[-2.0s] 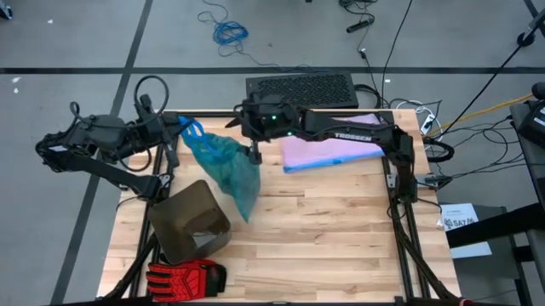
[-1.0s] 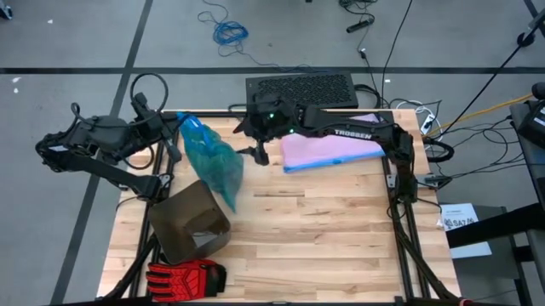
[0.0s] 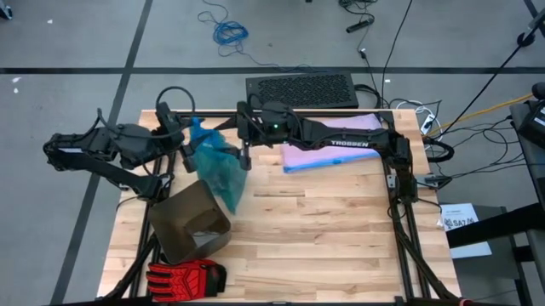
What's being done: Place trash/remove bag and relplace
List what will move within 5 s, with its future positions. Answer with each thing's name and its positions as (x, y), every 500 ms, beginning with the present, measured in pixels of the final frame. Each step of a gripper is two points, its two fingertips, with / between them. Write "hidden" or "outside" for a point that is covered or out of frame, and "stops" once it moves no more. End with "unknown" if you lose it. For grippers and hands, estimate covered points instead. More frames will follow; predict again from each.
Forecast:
teal trash bag with blue drawstring: (219, 166) (221, 167) (223, 166) (225, 164) (226, 162) (226, 158) (231, 150) (234, 153) stops
robot's left gripper: (206, 119)/(212, 131) (209, 121)/(214, 134) (214, 124)/(218, 138) (208, 121)/(212, 134) (199, 123)/(203, 136) (204, 148)/(203, 162) (202, 161)/(201, 173) (209, 167)/(207, 180) (211, 171)/(209, 183) (211, 179)/(207, 192) (212, 169)/(210, 180)
robot's right gripper: (214, 147)/(215, 129) (204, 149)/(203, 128) (201, 137)/(201, 128) (205, 121)/(205, 121) (205, 120)/(205, 120) (208, 112)/(208, 112) (209, 99)/(209, 99) (210, 114)/(211, 111) (202, 117)/(208, 102) (205, 126)/(208, 110) (258, 122)/(258, 120)

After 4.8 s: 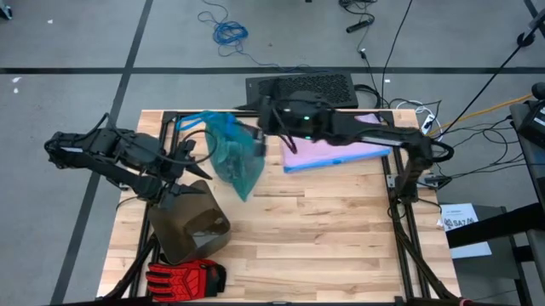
teal trash bag with blue drawstring: (234, 154) (234, 154) (232, 154) (231, 154) (231, 154) (212, 145) stops
robot's left gripper: (211, 179)/(206, 192) (203, 148)/(204, 149) (190, 144)/(190, 144) (182, 144)/(182, 144) (181, 147)/(181, 147) (183, 148)/(183, 148) (183, 147)/(183, 147) (179, 144)/(179, 144) (179, 147)/(179, 147) stops
robot's right gripper: (233, 120)/(235, 109) (268, 145)/(268, 145) (252, 148)/(252, 148) (250, 160)/(250, 160) (249, 167)/(249, 167) (219, 154)/(219, 154) (223, 155)/(223, 155) (235, 171)/(235, 170) (226, 192)/(231, 182) (219, 205)/(225, 193) (214, 209)/(221, 199)

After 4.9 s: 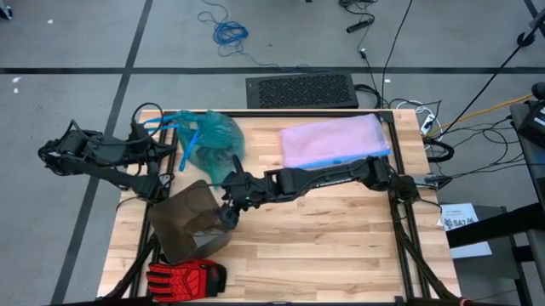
translucent brown trash bin: (190, 222) (214, 220) (238, 218) (254, 217) (259, 219) (265, 220) stops
robot's left gripper: (179, 148)/(179, 148) (179, 149)/(179, 149) (180, 148)/(180, 148) (181, 147)/(181, 147) (192, 151)/(192, 151) (202, 156)/(202, 156) (206, 155)/(207, 155) (219, 155)/(219, 155) (223, 152)/(223, 152) stops
robot's right gripper: (215, 209)/(222, 198) (219, 199)/(220, 199) (249, 190)/(249, 190) (277, 187)/(277, 187) (279, 187)/(279, 187) (270, 189)/(270, 185) (273, 180)/(273, 165) (312, 143)/(314, 131) (318, 164)/(320, 156) (337, 163)/(340, 153) (320, 166)/(323, 154)

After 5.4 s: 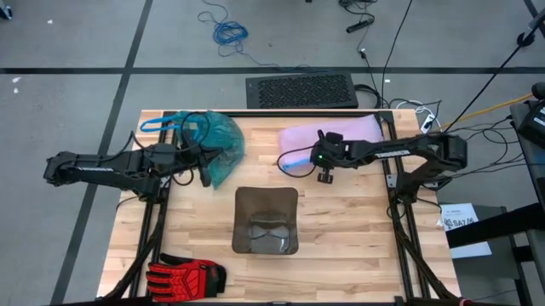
pink trash bag with blue rim: (332, 142) (317, 142) (303, 142) (295, 150) (297, 170) (300, 190) (289, 202) (276, 213) (265, 219) (258, 216) (261, 213)
robot's left gripper: (224, 149)/(224, 149) (223, 147)/(223, 147) (222, 146)/(222, 147) (219, 139)/(221, 148) (215, 163)/(212, 173) (214, 196)/(211, 202) (233, 234)/(231, 237) (236, 226)/(236, 226) (215, 235)/(213, 239) (217, 224)/(214, 234) (224, 232)/(220, 242)
robot's right gripper: (320, 158)/(320, 158) (315, 138)/(315, 138) (317, 112)/(317, 112) (313, 109)/(313, 109) (323, 106)/(323, 106) (330, 142)/(330, 142) (302, 174)/(302, 174) (304, 183)/(304, 183) (304, 181)/(304, 181) (298, 176)/(298, 176) (297, 169)/(297, 169)

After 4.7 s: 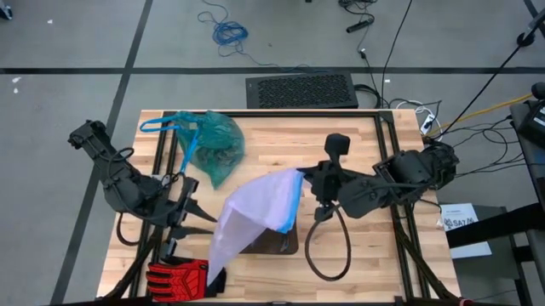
pink trash bag with blue rim: (255, 213) (265, 213) (269, 212) (275, 213) (273, 213) (269, 211) (268, 212) (266, 209) (263, 206) (269, 207) (278, 211)
robot's left gripper: (217, 224)/(213, 234) (237, 235)/(235, 244) (262, 228)/(262, 229) (272, 224)/(272, 224) (272, 223)/(272, 224) (267, 212)/(266, 221) (265, 213)/(264, 222) (270, 221)/(268, 230) (256, 202)/(255, 211) (255, 209)/(253, 219) (251, 203)/(250, 212)
robot's right gripper: (298, 169)/(298, 169) (296, 170)/(296, 170) (294, 174)/(294, 174) (293, 177)/(293, 177) (293, 177)/(293, 177) (292, 179)/(292, 179) (292, 177)/(292, 177) (284, 178)/(284, 178) (285, 184)/(285, 184) (295, 181)/(295, 181) (320, 195)/(320, 195)

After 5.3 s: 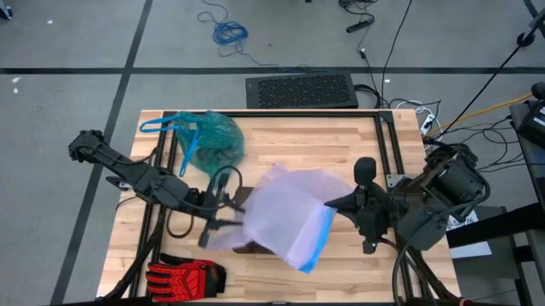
robot's left gripper: (250, 213)/(247, 222) (244, 210)/(241, 220) (211, 230)/(204, 239) (250, 231)/(247, 240) (276, 220)/(274, 228) (273, 221)/(273, 221) (271, 216)/(270, 223) (266, 216)/(265, 223) (271, 218)/(268, 230) (264, 194)/(264, 207) (265, 218)/(262, 233)
robot's right gripper: (325, 204)/(325, 204) (325, 202)/(325, 202) (327, 201)/(327, 201) (327, 201)/(327, 201) (324, 200)/(324, 200) (311, 199)/(311, 199) (299, 206)/(299, 206) (297, 211)/(297, 211) stops

